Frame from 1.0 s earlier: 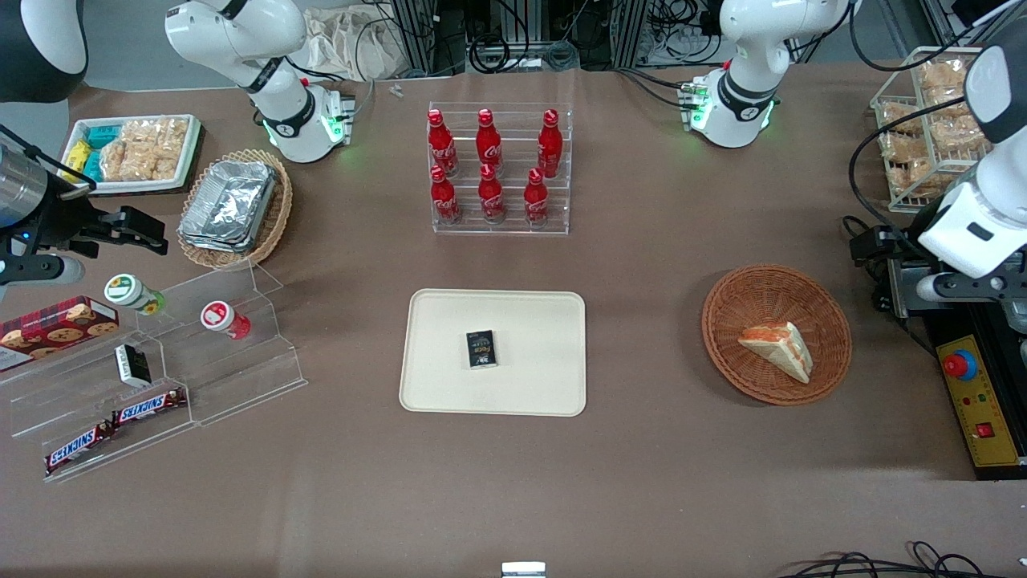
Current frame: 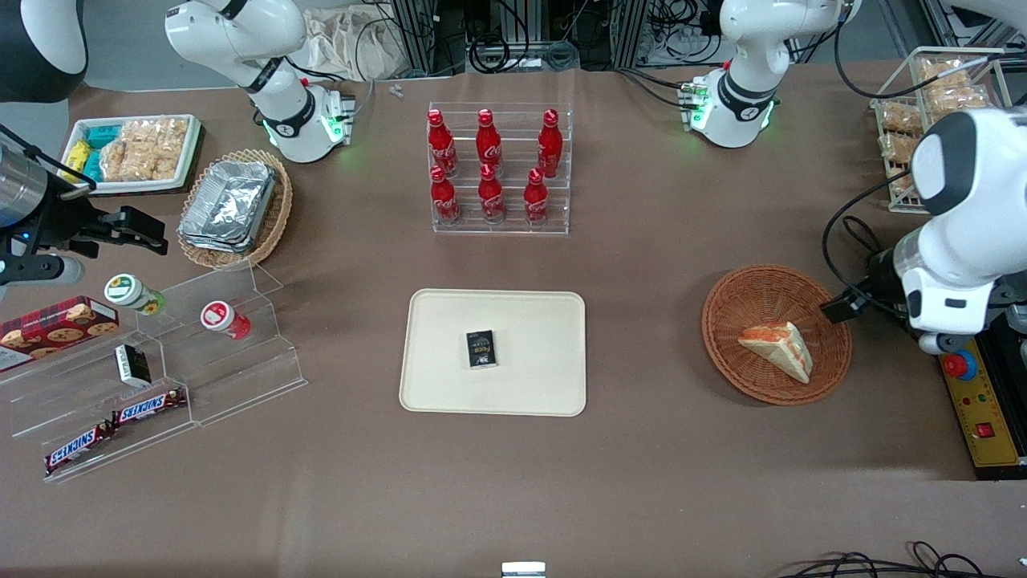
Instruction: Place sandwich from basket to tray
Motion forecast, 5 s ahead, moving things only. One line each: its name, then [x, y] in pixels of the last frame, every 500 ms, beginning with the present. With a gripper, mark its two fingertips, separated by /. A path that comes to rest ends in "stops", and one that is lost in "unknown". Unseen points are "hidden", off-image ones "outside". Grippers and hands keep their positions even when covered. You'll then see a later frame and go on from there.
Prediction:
triangular sandwich: [778, 348] [778, 348] [778, 348] [778, 348] [778, 348] [783, 350] [797, 356] [753, 358] [645, 358] hidden [558, 363]
right gripper: [863, 313]/[895, 286] [799, 340]/[825, 314] [784, 357]/[805, 330] [776, 357]/[797, 329] [773, 355]/[792, 331] [777, 356]/[793, 335] [795, 361]/[809, 340] [748, 360]/[767, 341] [614, 359]/[640, 354] [547, 359]/[572, 359] [545, 363]/[576, 363]

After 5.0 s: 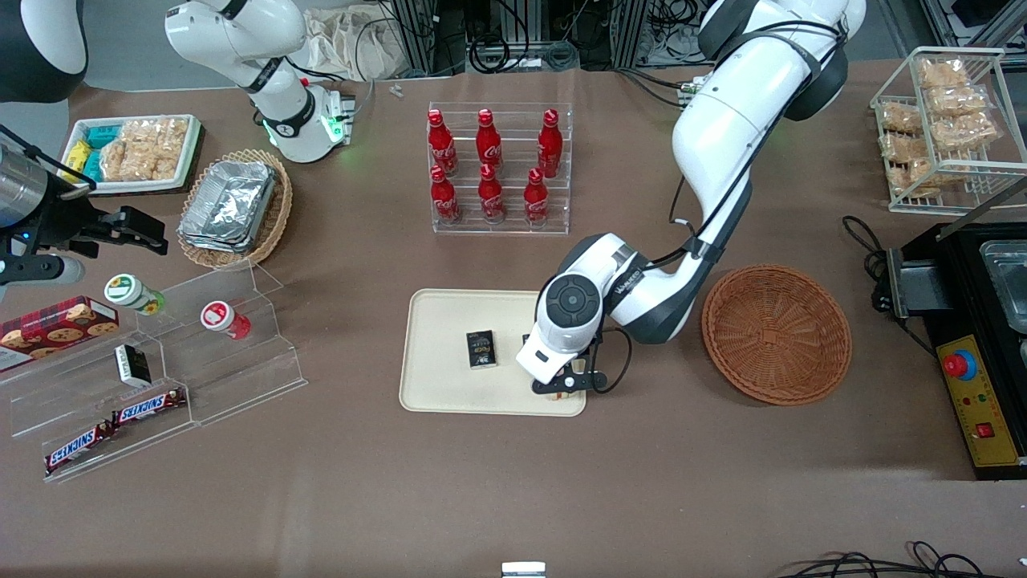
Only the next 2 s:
right gripper: [544, 363]/[575, 363] [614, 360]/[657, 357] [728, 319]/[776, 312] [821, 308]/[870, 301] [883, 302]/[932, 295]

